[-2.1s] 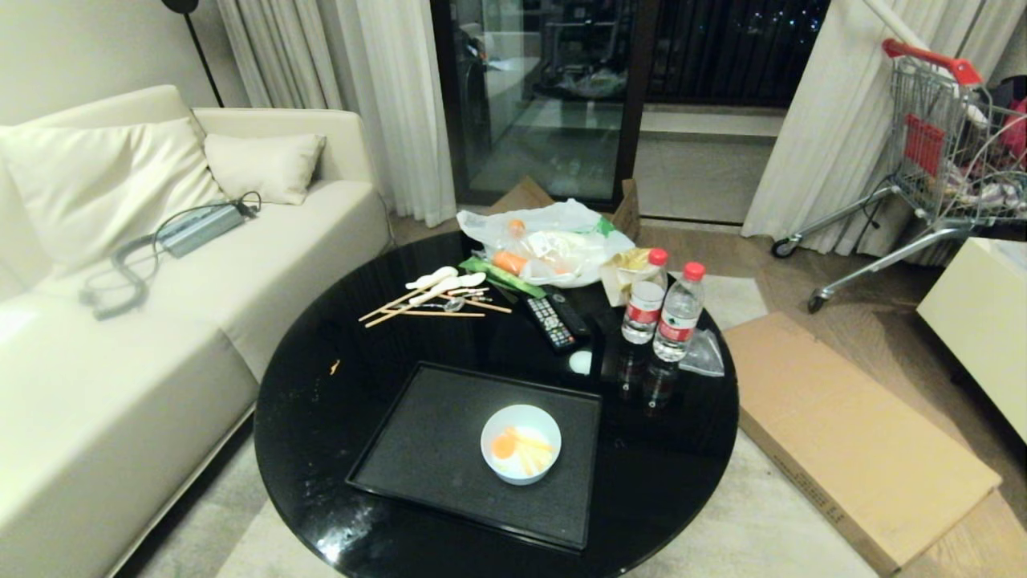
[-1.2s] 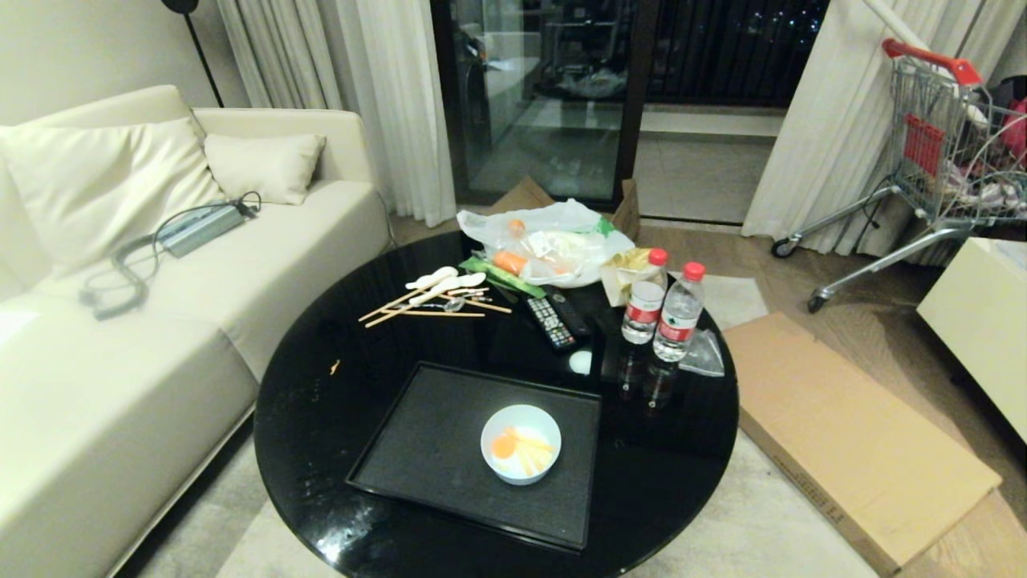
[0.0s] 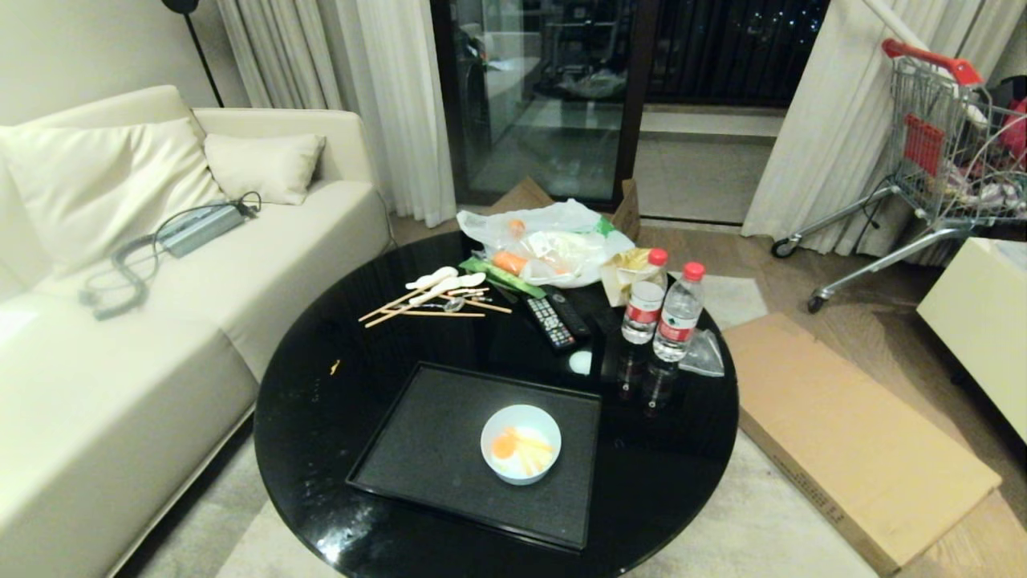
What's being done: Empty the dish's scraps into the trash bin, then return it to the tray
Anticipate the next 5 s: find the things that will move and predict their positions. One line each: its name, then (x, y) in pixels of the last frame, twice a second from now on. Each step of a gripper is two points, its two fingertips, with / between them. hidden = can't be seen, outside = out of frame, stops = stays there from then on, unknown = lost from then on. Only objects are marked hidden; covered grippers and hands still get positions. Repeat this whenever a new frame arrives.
robot's right gripper: outside outside (956, 344)/(955, 341) (711, 319)/(711, 318) (606, 333)/(607, 332) (589, 365)/(590, 365) (586, 395)/(587, 395) (555, 426)/(585, 410) (536, 441)/(585, 414) (518, 443)/(573, 414) (520, 439)/(576, 411)

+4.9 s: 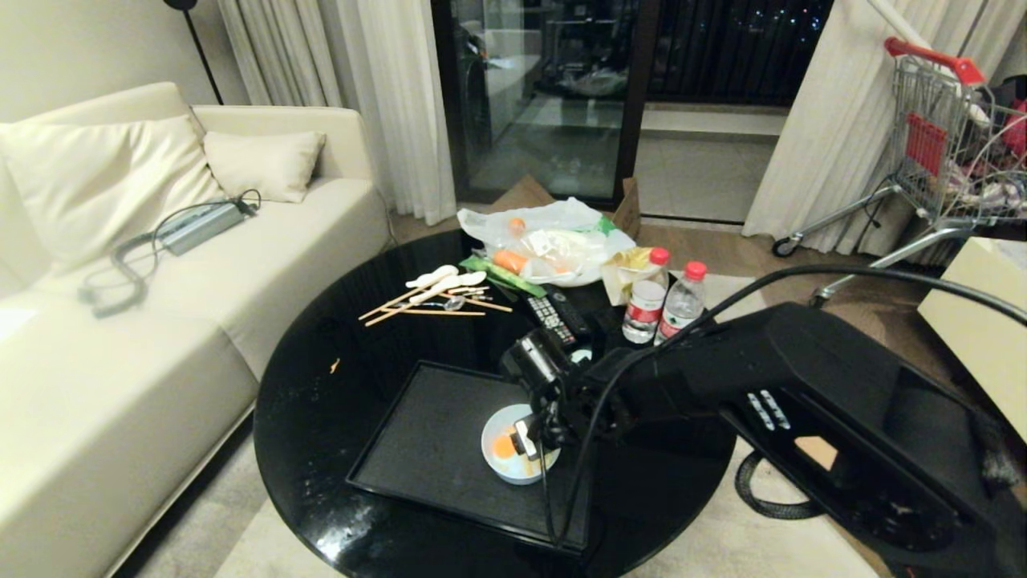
light blue bowl: (522, 443) (522, 443) (522, 443) (523, 443) (528, 443) (557, 427) (620, 405) (684, 383) (780, 408) (854, 485) (874, 504)
orange carrot slice: (504, 446) (504, 446) (504, 446) (505, 448) (513, 450) (543, 432) (603, 408) (664, 384) (753, 406) (811, 478) (825, 493)
pale yellow vegetable strips: (528, 451) (528, 451) (528, 451) (529, 453) (536, 453) (566, 435) (628, 412) (690, 388) (786, 416) (853, 497) (869, 515)
robot's right gripper: (519, 439)/(575, 411) (526, 437)/(583, 413) (539, 437)/(572, 423) (555, 435)/(556, 435) (558, 434)/(559, 434) (584, 415)/(585, 415) (625, 393)/(627, 393) (718, 377)/(720, 378) (830, 414)/(832, 415) (904, 497)/(907, 499) (924, 517)/(926, 518)

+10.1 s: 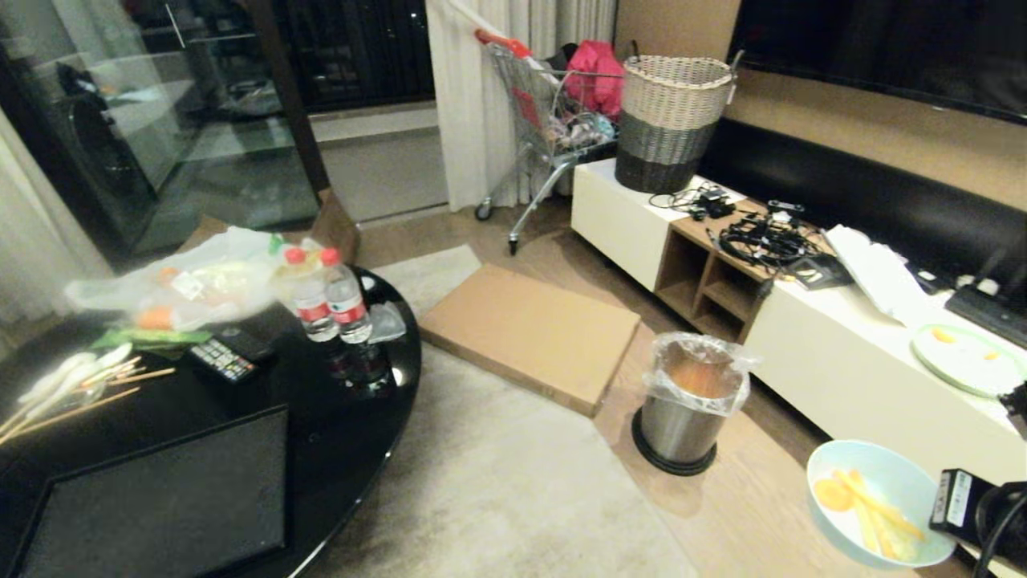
light blue bowl: (881, 506) (882, 506) (880, 504) (878, 504) (878, 507) (877, 507) (876, 507) (876, 504) (851, 458) (809, 400) (763, 368)
orange carrot slice: (833, 495) (834, 495) (830, 493) (830, 493) (830, 496) (830, 497) (830, 498) (828, 494) (807, 449) (776, 396) (739, 366)
pale yellow vegetable strips: (878, 517) (879, 517) (875, 516) (875, 515) (875, 518) (874, 519) (873, 520) (872, 516) (849, 468) (812, 409) (769, 375)
robot's right gripper: (931, 524)/(933, 525) (934, 524)/(936, 525) (930, 522)/(933, 523) (929, 522)/(931, 523) (928, 523)/(931, 524) (928, 524)/(930, 525) (927, 524)/(930, 525) (927, 523)/(930, 524) (909, 483)/(911, 484) (849, 402)/(851, 403) (803, 362)/(804, 362)

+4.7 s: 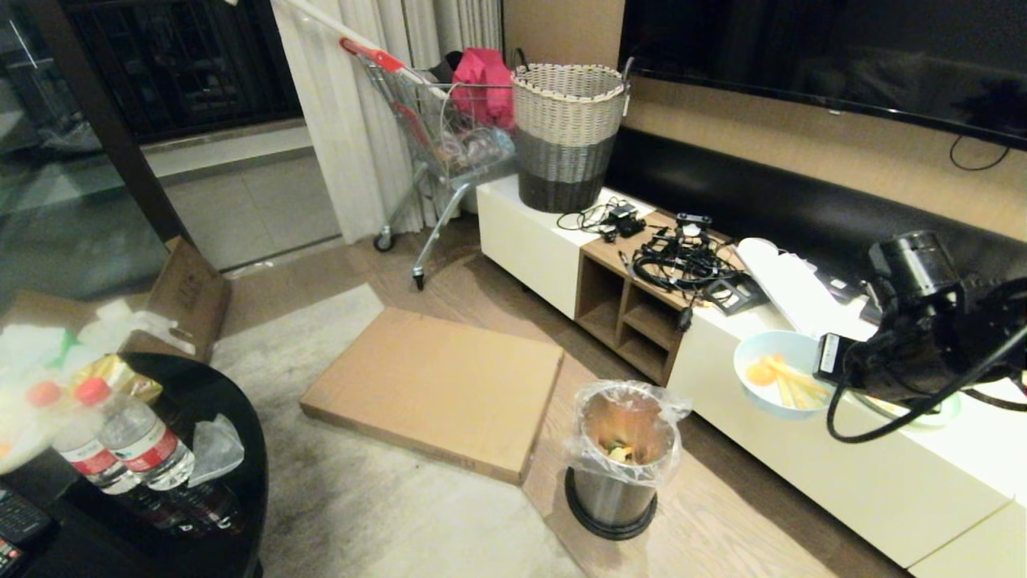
light blue bowl: (786, 374) (742, 362) (698, 350) (661, 339) (651, 335) (640, 329) (634, 321) (628, 320) (621, 320) (614, 323) (615, 332)
orange carrot slice: (761, 372) (720, 360) (679, 348) (646, 337) (637, 333) (624, 325) (616, 317) (609, 315) (600, 316) (591, 319) (595, 332)
pale yellow vegetable strips: (793, 382) (747, 368) (702, 355) (665, 342) (656, 338) (643, 330) (636, 322) (627, 320) (618, 322) (609, 326) (611, 334)
robot's right gripper: (834, 382)/(836, 382) (775, 355)/(777, 355) (723, 345)/(724, 345) (695, 334)/(696, 334) (684, 328)/(685, 328) (673, 320)/(674, 320) (667, 315)/(668, 315) (660, 310)/(661, 310) (661, 307)/(663, 307) (639, 308)/(641, 308) (638, 311)/(638, 310)

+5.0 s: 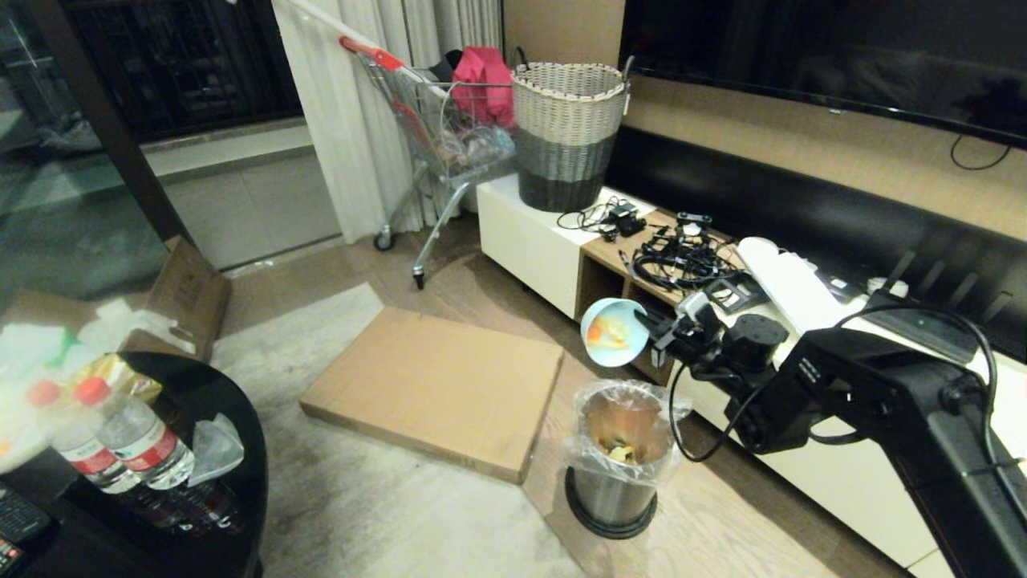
light blue bowl: (615, 332) (611, 317) (610, 306) (610, 307) (610, 324) (625, 335) (628, 345) (626, 353) (626, 355) (620, 341) (615, 333)
orange carrot slice: (595, 332) (592, 315) (591, 303) (591, 305) (592, 325) (608, 338) (617, 355) (618, 371) (621, 375) (617, 425) hidden
pale yellow vegetable strips: (611, 334) (608, 319) (607, 308) (607, 308) (607, 325) (625, 334) (631, 347) (628, 354) (627, 362) (623, 419) (621, 450)
robot's right gripper: (638, 311)/(638, 310) (635, 297)/(636, 296) (635, 286)/(635, 286) (634, 288)/(635, 288) (632, 302)/(633, 302) (641, 309)/(642, 308) (645, 320)/(646, 319) (640, 328)/(641, 327) (637, 330)/(637, 329) (630, 316)/(631, 315) (627, 310)/(627, 308)

